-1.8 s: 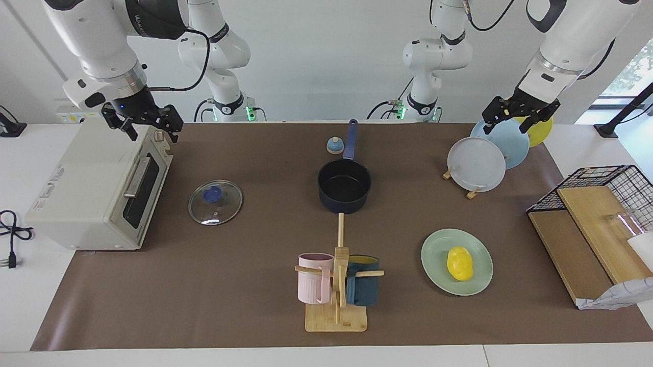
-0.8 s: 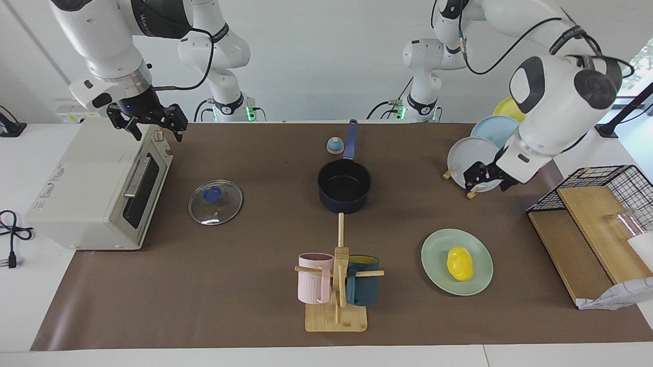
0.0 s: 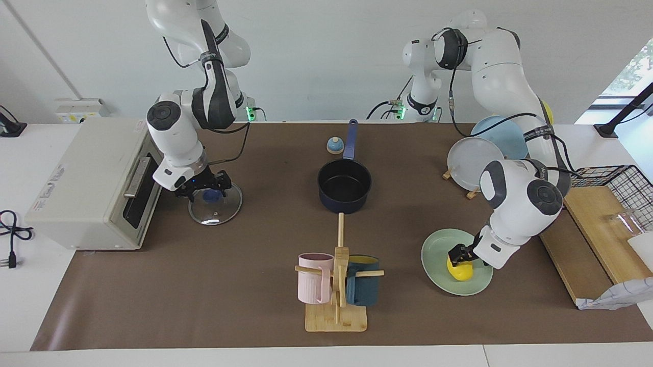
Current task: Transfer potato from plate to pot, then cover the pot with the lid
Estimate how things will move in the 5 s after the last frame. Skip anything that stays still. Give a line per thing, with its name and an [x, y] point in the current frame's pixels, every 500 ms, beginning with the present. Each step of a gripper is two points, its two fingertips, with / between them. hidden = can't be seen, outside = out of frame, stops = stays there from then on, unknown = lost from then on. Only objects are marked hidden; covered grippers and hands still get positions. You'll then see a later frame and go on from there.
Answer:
yellow potato: [460, 266] [462, 266] [460, 263] [456, 212] [404, 188] [361, 175] [353, 182] [350, 185] stops
glass lid with blue knob: [215, 202] [215, 202] [215, 202] [215, 202] [215, 202] [215, 202] [215, 202] [215, 201] [217, 199] [230, 193] [246, 187]
robot's left gripper: [456, 263]/[485, 262] [454, 265]/[481, 264] [452, 264]/[471, 264] [452, 216]/[473, 214] [373, 174]/[393, 172] [350, 179]/[368, 176] [343, 186]/[360, 185] [338, 188]/[355, 186] [337, 187]/[353, 186] [331, 186]/[355, 184] [352, 175]/[381, 173]
robot's right gripper: [194, 200]/[223, 195] [198, 198]/[226, 193] [198, 197]/[226, 191] [199, 197]/[226, 191] [199, 197]/[227, 191] [200, 198]/[226, 192] [199, 198]/[226, 192] [204, 199]/[224, 194] [202, 196]/[222, 191] [220, 192]/[240, 185] [222, 191]/[242, 184]

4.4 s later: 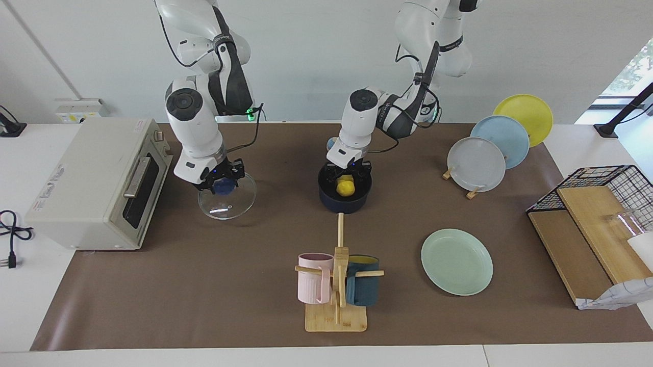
glass lid with blue knob: [227, 195] [242, 188] [258, 182] [286, 178] [322, 176] [342, 175] [342, 176] stops
robot's left gripper: [333, 186]/[355, 185] [342, 180]/[369, 178] [405, 161]/[436, 159] [480, 149]/[513, 149] [482, 132]/[516, 132] [492, 129]/[528, 128] [487, 131]/[523, 130] stops
robot's right gripper: [214, 192]/[235, 186] [222, 192]/[242, 186] [255, 175]/[276, 171] [319, 162]/[340, 160] [335, 166]/[354, 163] [332, 170]/[351, 166] [333, 171]/[351, 168] [336, 171]/[354, 167] [337, 173]/[356, 169] stops

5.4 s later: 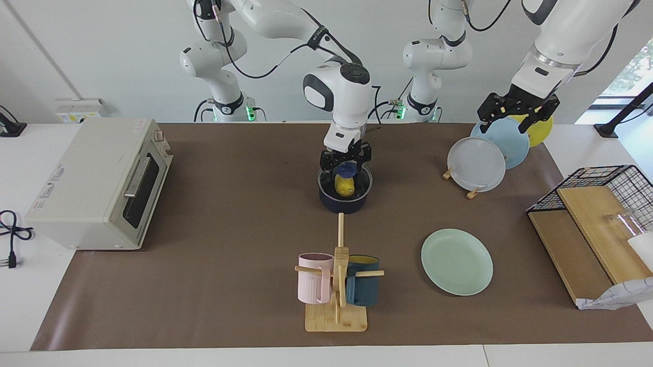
robot's right gripper: [331, 177]/[357, 171] [322, 176]/[351, 172] [292, 166]/[325, 164] [205, 146]/[242, 147] [156, 135]/[193, 134] [153, 133]/[191, 134] [150, 136]/[188, 137] [146, 137]/[183, 138] [154, 136]/[191, 137] [151, 138]/[189, 138] [148, 138]/[186, 139]

